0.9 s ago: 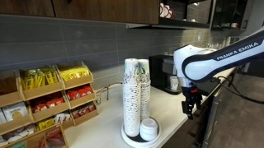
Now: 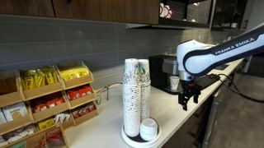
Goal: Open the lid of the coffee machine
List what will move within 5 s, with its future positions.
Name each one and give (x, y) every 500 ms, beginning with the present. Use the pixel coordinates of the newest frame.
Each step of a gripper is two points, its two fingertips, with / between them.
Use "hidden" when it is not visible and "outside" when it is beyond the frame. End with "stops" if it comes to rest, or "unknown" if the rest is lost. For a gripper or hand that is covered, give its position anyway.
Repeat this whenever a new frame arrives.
gripper: (196, 103)/(186, 110) (193, 83)/(181, 85) (193, 78)/(181, 78) (194, 74)/(181, 73) (193, 68)/(182, 63) (188, 63)/(179, 56) (186, 62)/(179, 55) (185, 62)/(178, 54) (184, 62)/(178, 54) (184, 62)/(179, 53) (184, 59)/(179, 50)

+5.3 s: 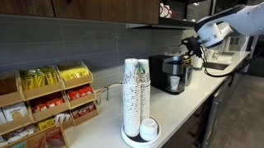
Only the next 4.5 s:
black and silver coffee machine lid: (173, 59) (170, 56) (168, 53) stops
gripper: (183, 56)/(179, 47) (181, 50)/(177, 41) (181, 50)/(176, 41) (182, 48)/(176, 39) (186, 41)/(179, 34) (186, 41)/(179, 33) (186, 37)/(178, 32) (191, 37)/(185, 33) (194, 41)/(190, 41) (195, 42)/(193, 44)

